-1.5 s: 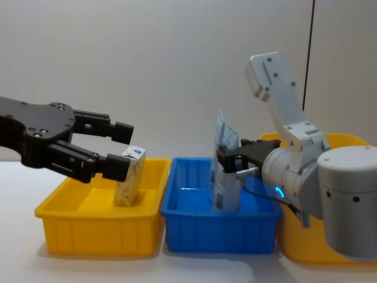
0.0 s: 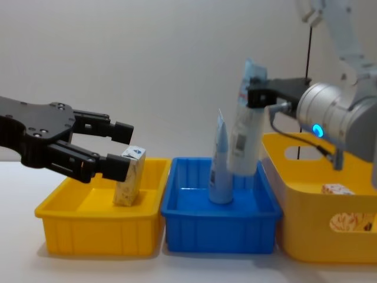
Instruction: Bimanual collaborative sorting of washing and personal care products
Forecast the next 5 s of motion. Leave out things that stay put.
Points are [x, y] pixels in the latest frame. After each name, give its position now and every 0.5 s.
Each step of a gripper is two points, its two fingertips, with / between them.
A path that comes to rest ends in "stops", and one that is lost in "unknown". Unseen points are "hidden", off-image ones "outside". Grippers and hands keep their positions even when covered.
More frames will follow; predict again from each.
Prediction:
light blue and white tube: [247, 120] [289, 90] [321, 92] [326, 106] [326, 127] [324, 149] [323, 161] [345, 195] [362, 223] [361, 228] [361, 228]
right gripper: [249, 91]/[255, 87] [292, 61]/[299, 57] [322, 65]/[330, 60] [325, 80]/[333, 74] [322, 99]/[329, 93] [314, 108]/[327, 104] [299, 97]/[336, 92] [291, 68]/[328, 68] [282, 43]/[319, 48] [272, 41]/[305, 46] [266, 56]/[293, 62]

